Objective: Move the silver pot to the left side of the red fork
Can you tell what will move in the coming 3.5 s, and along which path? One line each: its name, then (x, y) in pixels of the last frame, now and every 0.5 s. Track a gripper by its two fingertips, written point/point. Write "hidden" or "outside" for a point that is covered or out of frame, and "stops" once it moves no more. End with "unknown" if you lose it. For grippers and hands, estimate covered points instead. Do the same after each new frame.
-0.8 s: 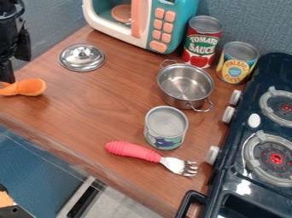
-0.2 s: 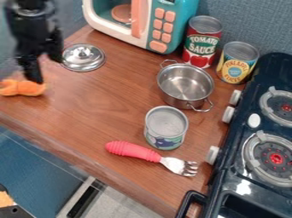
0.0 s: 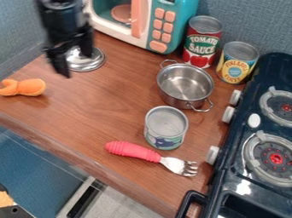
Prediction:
silver pot: (185, 86) (185, 86) (186, 86) (186, 86) (187, 86) (155, 64) (118, 84) (82, 103)
black robot gripper: (68, 77)/(89, 57) (121, 84)/(145, 70) (155, 91)/(177, 80) (159, 95)/(174, 87) (163, 100)/(171, 94) (130, 84)/(137, 76) (94, 107)/(101, 99) (57, 130)/(66, 121)

